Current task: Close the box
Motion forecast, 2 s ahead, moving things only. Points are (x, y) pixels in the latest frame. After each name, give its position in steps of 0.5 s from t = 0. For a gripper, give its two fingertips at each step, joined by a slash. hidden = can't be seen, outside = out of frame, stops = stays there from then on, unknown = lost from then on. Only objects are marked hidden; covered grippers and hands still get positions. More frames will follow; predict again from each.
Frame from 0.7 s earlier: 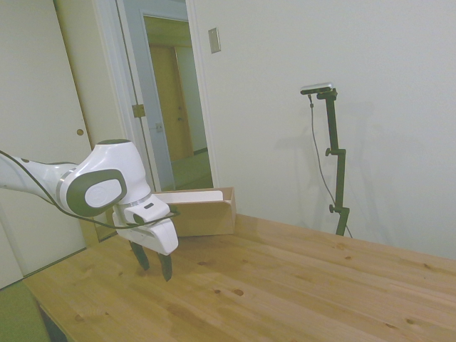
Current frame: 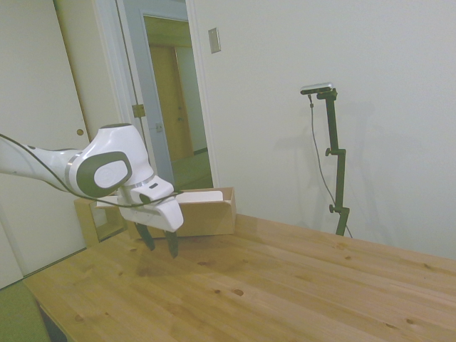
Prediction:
brown cardboard box: (173, 212) (174, 207) (176, 201) (177, 199) (181, 209)
robot gripper: (152, 250)/(175, 257) (170, 224)/(192, 227) (187, 198)/(209, 197) (201, 177)/(224, 174) (203, 177)/(227, 179)

